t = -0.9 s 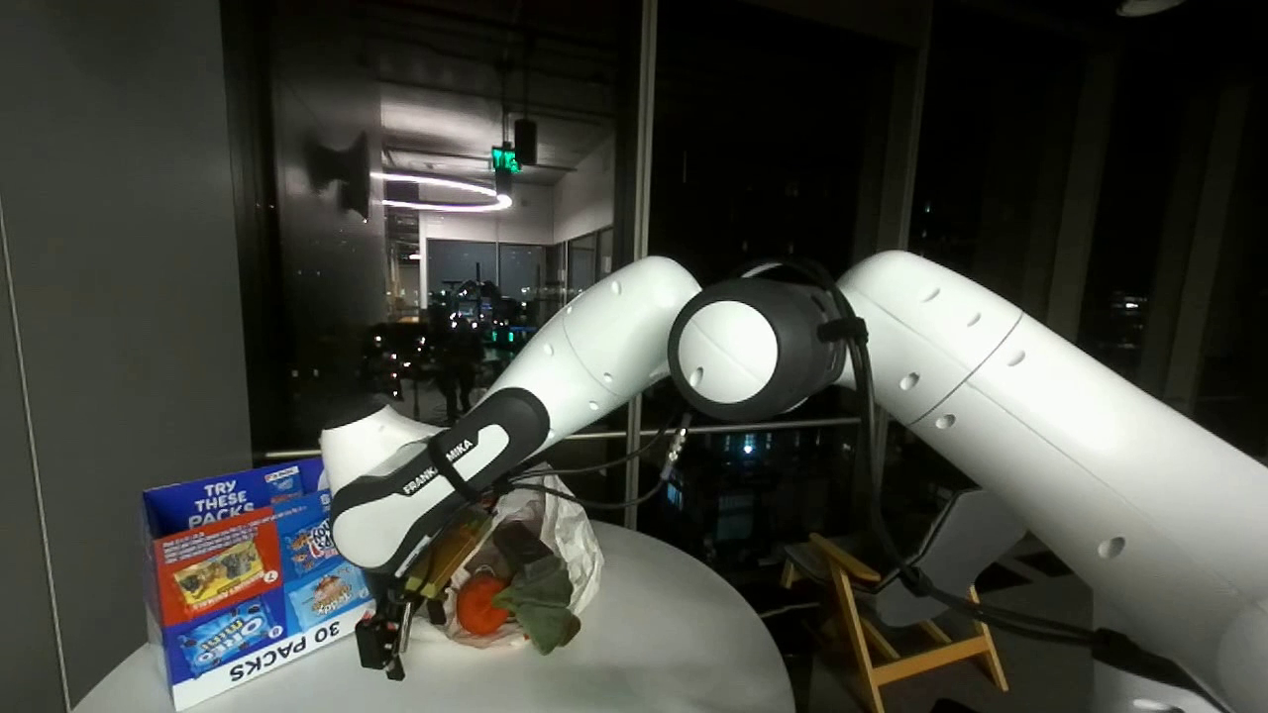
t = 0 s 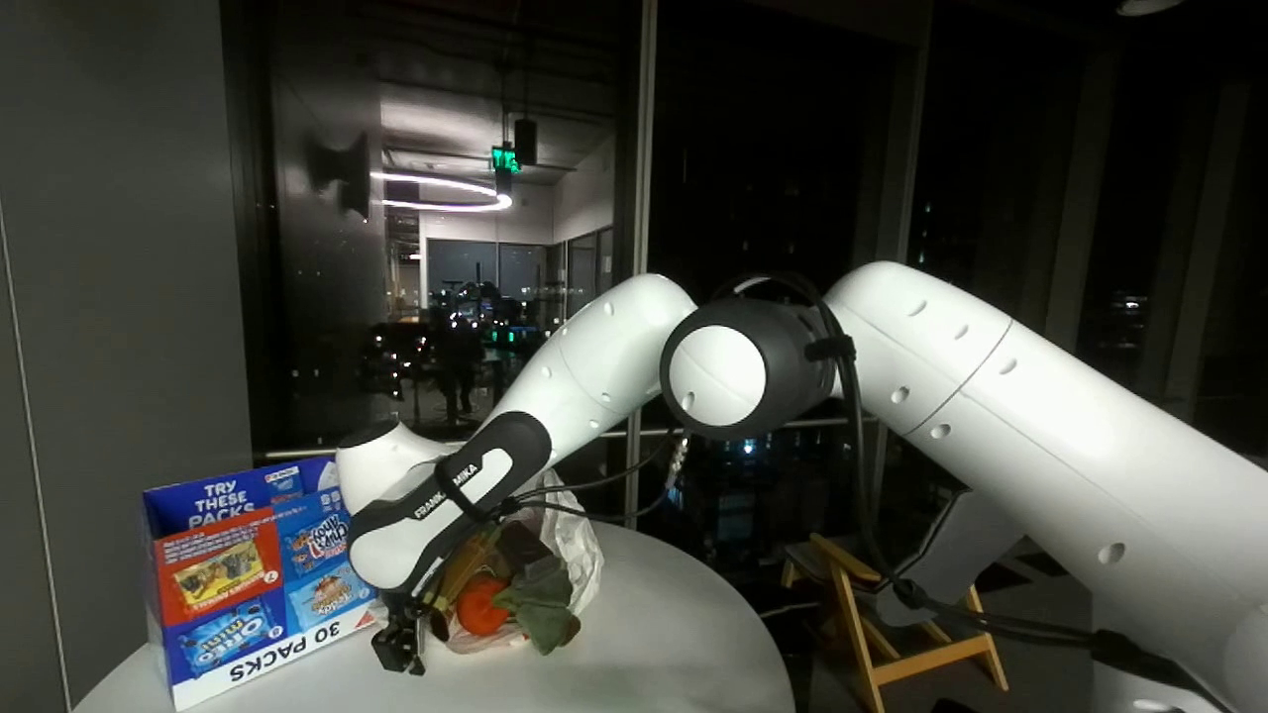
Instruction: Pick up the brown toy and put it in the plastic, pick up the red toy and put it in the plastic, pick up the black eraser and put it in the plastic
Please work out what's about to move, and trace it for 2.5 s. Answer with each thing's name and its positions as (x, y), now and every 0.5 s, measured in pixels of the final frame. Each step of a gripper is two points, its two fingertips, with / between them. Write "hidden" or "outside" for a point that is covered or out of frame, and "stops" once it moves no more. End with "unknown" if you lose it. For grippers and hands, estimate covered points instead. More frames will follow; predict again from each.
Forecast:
gripper: (442, 635)/(419, 670) (425, 644)/(422, 649) (424, 640)/(420, 647) (429, 614)/(426, 620) (452, 621)/(449, 626) (481, 591)/(477, 597)

